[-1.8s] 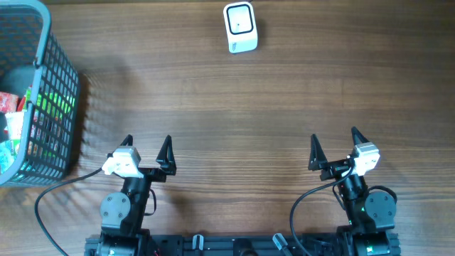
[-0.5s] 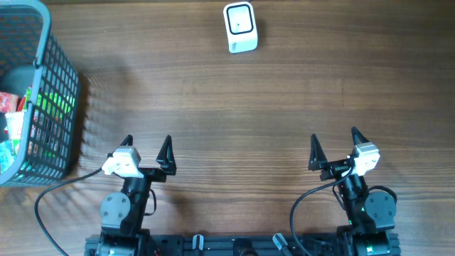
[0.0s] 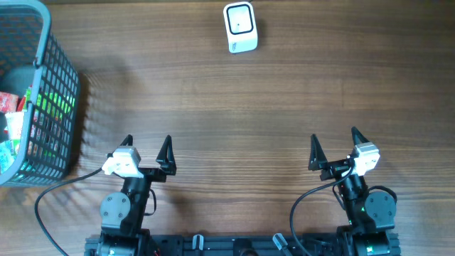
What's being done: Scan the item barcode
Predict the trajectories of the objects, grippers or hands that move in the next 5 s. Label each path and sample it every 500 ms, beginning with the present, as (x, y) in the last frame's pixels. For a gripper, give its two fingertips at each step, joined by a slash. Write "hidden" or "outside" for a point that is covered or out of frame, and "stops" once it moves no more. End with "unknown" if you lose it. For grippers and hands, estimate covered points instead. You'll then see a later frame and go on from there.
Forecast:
robot's left gripper: (133, 135)/(168, 137) (133, 135)/(168, 137) (133, 135)/(168, 137) (133, 135)/(168, 137) (133, 135)/(168, 137) (133, 135)/(168, 137) (133, 135)/(168, 137) (133, 135)/(168, 137) (133, 135)/(168, 137) (123, 103)/(166, 101) (52, 80)/(93, 51)

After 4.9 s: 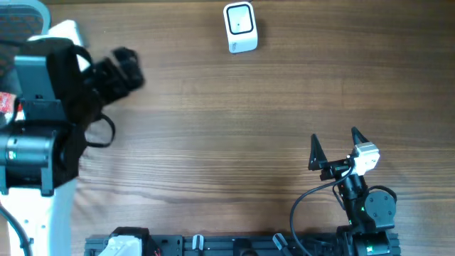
cup noodles: hidden hidden hidden (23, 127) (23, 126) (71, 112) (131, 96) (191, 80) (225, 102) (260, 124) (275, 133)
robot's left gripper: (95, 73)/(138, 56) outside outside (1, 135)/(34, 115) (20, 141)/(43, 126) outside/(4, 94) (36, 35)/(65, 29) (175, 85)/(199, 85) (250, 119)/(270, 123) (263, 126)/(288, 134) (250, 98)/(273, 102)

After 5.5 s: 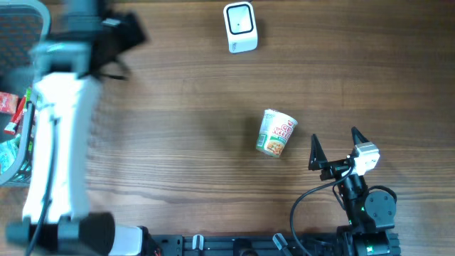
cup noodles: (275, 133) (275, 133) (275, 133) (275, 133) (275, 133) (276, 133) (287, 137) (299, 140) stops
green snack bag: (47, 119) (47, 119) (49, 119) hidden hidden (137, 70) (256, 133) stops
robot's left gripper: (102, 37)/(132, 23) outside (29, 132)/(49, 102) (52, 132)/(57, 125) outside (177, 91)/(179, 90) (250, 144)/(252, 145) (249, 140)/(281, 142) (61, 49)/(93, 17) outside (3, 173)/(23, 143)

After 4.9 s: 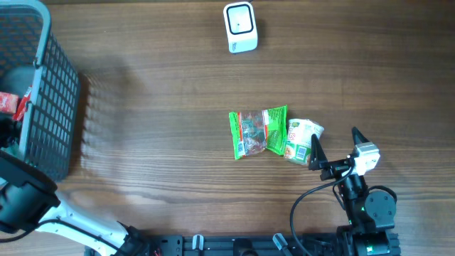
teal wipes packet: (6, 154) hidden hidden (82, 60) (168, 106) (226, 137) stops
small red tissue pack: (6, 102) (6, 102) (6, 102) hidden hidden (6, 102) hidden (7, 104) (9, 105) hidden (14, 108)
red stick sachet: (19, 111) (19, 111) (19, 111) hidden hidden (19, 111) hidden (21, 111) (21, 111) (24, 110) (30, 108)
robot's left gripper: outside/(17, 137) (23, 160)/(29, 150) outside (134, 88)/(140, 85) (215, 145)/(230, 146) (186, 79)/(223, 74) outside outside/(4, 75) (3, 110)/(20, 83) (10, 112)/(20, 99) outside/(16, 80)

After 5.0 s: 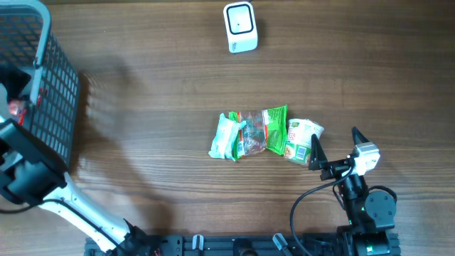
small red tissue pack: (14, 108) (16, 112) hidden (38, 121) (38, 124) (37, 126) (38, 118) (40, 113) (36, 113) stops
red stick sachet: (30, 108) (30, 109) (31, 110) (31, 110) (33, 108) (38, 105) stops
robot's left gripper: outside/(19, 81) (11, 111)/(18, 102) (19, 111)/(32, 103) (19, 116)/(53, 105) (22, 120)/(55, 110) (41, 116)/(42, 116) outside (33, 95)/(36, 94) (34, 101)/(57, 94) (22, 99)/(51, 91) (29, 109)/(49, 103)

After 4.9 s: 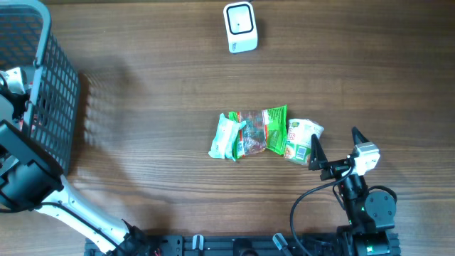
small red tissue pack: (34, 115) (36, 118) hidden (152, 119) (167, 143) (173, 153) stops
red stick sachet: (39, 104) (39, 104) (39, 104) (39, 104) (39, 104) (39, 104) (39, 104) (38, 107) hidden hidden (205, 118)
robot's left gripper: (26, 109)/(51, 101) (40, 104)/(42, 103) outside (181, 112)/(183, 112) (189, 108)/(223, 111) outside/(8, 28) outside/(22, 89) (33, 123)/(44, 110) outside (155, 92)/(155, 92) (190, 127)/(221, 121)

